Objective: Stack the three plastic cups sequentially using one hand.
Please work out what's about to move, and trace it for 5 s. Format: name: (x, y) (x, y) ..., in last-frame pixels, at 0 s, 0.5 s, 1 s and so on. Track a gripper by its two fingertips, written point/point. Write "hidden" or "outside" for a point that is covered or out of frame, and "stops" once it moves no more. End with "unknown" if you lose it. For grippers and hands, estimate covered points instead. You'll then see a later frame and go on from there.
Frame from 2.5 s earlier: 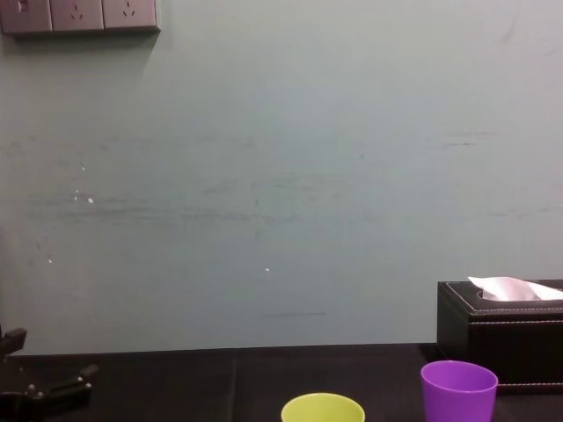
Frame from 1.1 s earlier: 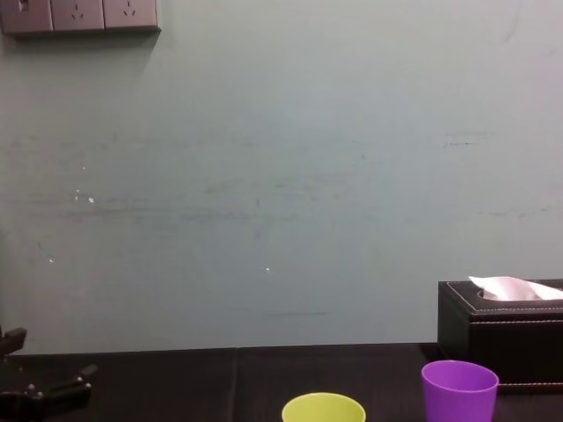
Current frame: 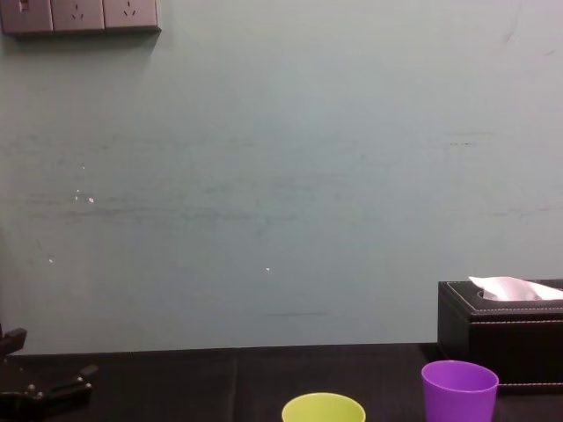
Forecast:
blue plastic cup: hidden (534, 419) (508, 391) (445, 359) (379, 347) (342, 347) (335, 349) (329, 355) (325, 363) (321, 372) (320, 381)
right gripper: outside outside (460, 369)/(515, 329) (408, 347)/(466, 306) (342, 332)/(401, 291) (304, 334)/(363, 294) (297, 337)/(356, 296) (292, 343)/(350, 302) (288, 353)/(345, 311) (283, 363)/(340, 320) (282, 374)/(339, 331)

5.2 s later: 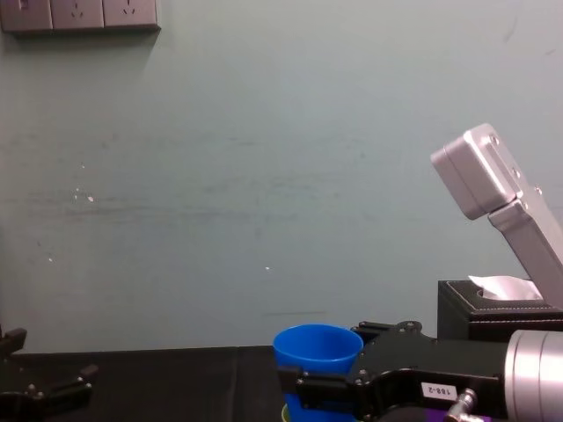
blue plastic cup: (319, 385) (323, 415) stops
right gripper: (281, 379)/(339, 335) (276, 385)/(335, 334) (332, 366)/(389, 323) (388, 347)/(443, 311) (442, 340)/(495, 311) (469, 382)/(521, 356) (470, 412)/(521, 388) (471, 420)/(523, 393) (468, 420)/(520, 391) (459, 420)/(511, 390) (454, 420)/(505, 389)

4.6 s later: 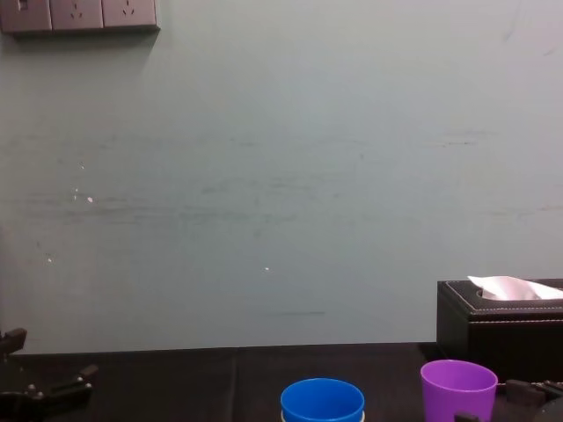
purple plastic cup: (458, 404) (458, 404) (458, 404) (458, 404) (458, 404) (459, 404) (459, 404) (462, 396) (464, 354) (420, 329) (377, 304)
right gripper: (457, 420)/(508, 390) (453, 420)/(504, 389) (447, 418)/(497, 383) (440, 418)/(490, 384) (433, 413)/(483, 379) (435, 408)/(480, 381) (437, 406)/(480, 382) (440, 395)/(484, 371) (441, 342)/(487, 320) (397, 316)/(446, 291) (353, 291)/(406, 263)

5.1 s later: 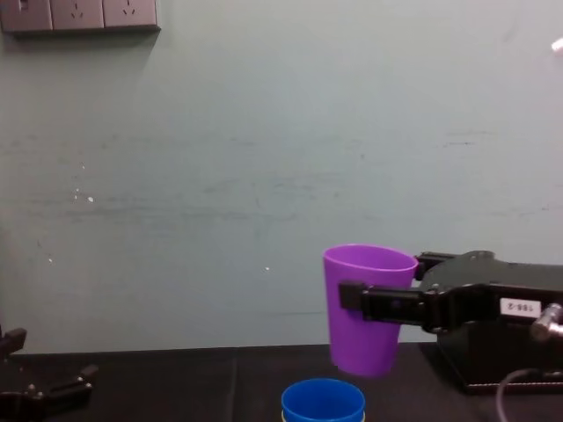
purple plastic cup: (368, 309) (343, 323) (334, 336) (333, 343) (329, 351) (328, 359) (328, 363) (325, 391) (323, 409) stops
right gripper: (342, 295)/(394, 266) (317, 311)/(371, 278) (308, 324)/(360, 290) (307, 333)/(358, 297) (303, 343)/(354, 305) (301, 351)/(353, 314) (302, 356)/(354, 318) (300, 359)/(354, 316) (303, 355)/(358, 312) (349, 365)/(403, 325) (419, 388)/(474, 351)

